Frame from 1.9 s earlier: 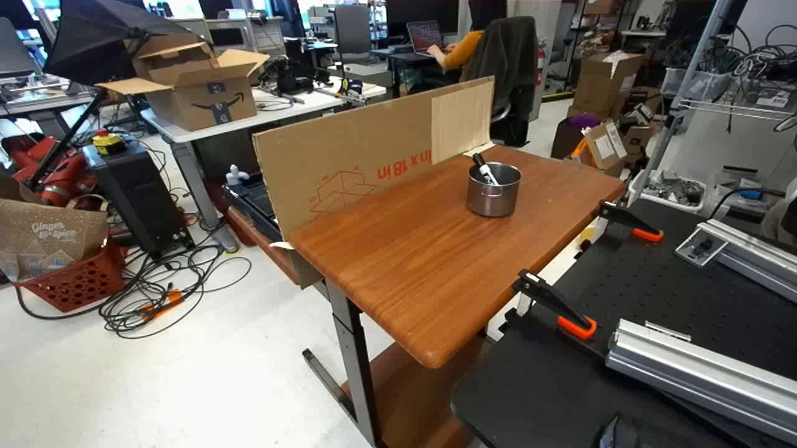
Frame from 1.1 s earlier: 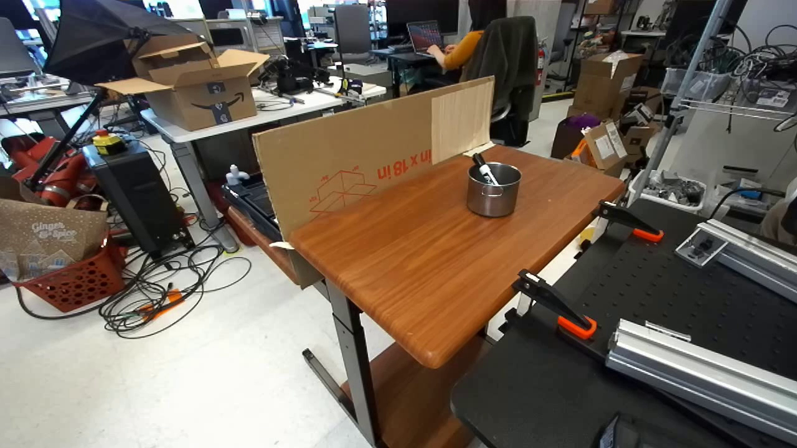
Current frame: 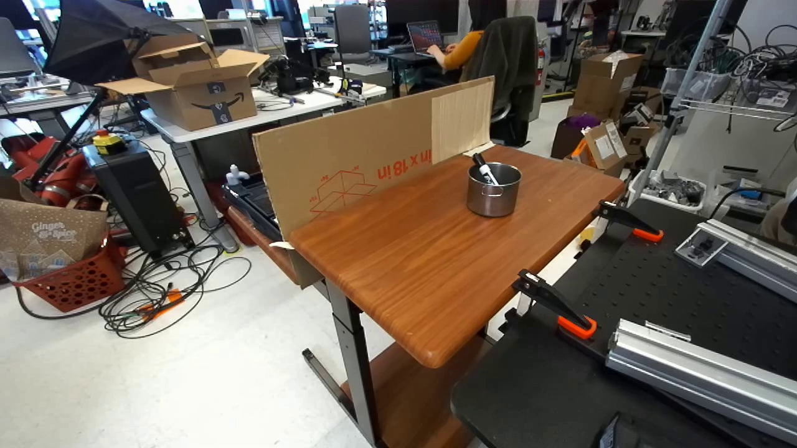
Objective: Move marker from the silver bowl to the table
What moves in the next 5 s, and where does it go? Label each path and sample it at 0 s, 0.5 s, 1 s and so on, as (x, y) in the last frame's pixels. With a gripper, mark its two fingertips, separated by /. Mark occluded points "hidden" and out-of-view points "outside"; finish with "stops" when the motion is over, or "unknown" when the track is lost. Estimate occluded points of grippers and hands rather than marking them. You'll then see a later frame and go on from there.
gripper: (599, 45)/(561, 55) (544, 91)/(509, 106) (523, 118)/(493, 137) (511, 133)/(482, 154) (494, 143)/(463, 163) (484, 154)/(466, 167) (473, 161)/(472, 161) (478, 158)/(472, 162) (489, 153)/(465, 168) (494, 155)/(466, 173) (483, 160)/(468, 169)

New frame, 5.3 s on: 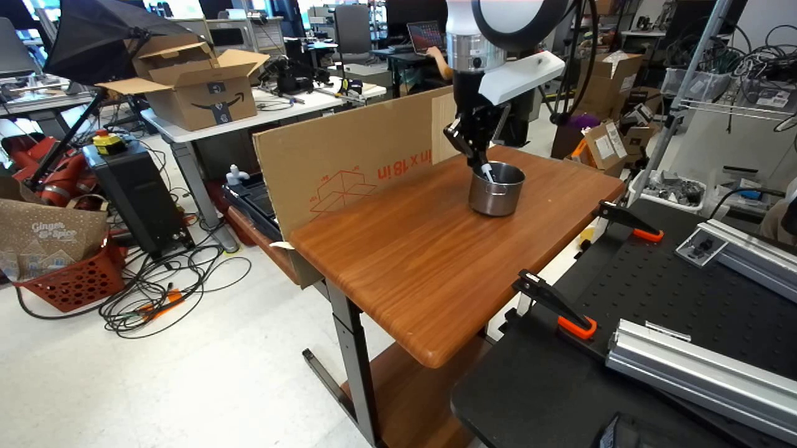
black and white marker: (492, 179) (492, 179) (479, 160) (465, 134) (458, 145) (450, 188) (442, 213) (441, 223) (442, 227) (452, 225) (465, 221)
gripper: (480, 162)/(473, 166) (480, 162)/(474, 165) (470, 143)/(464, 146) (454, 94)/(447, 96) (449, 117)/(441, 120) (437, 163)/(430, 167) (427, 192)/(420, 196) (425, 203)/(419, 208) (427, 209)/(421, 214) (435, 200)/(412, 218) (438, 193)/(405, 219)

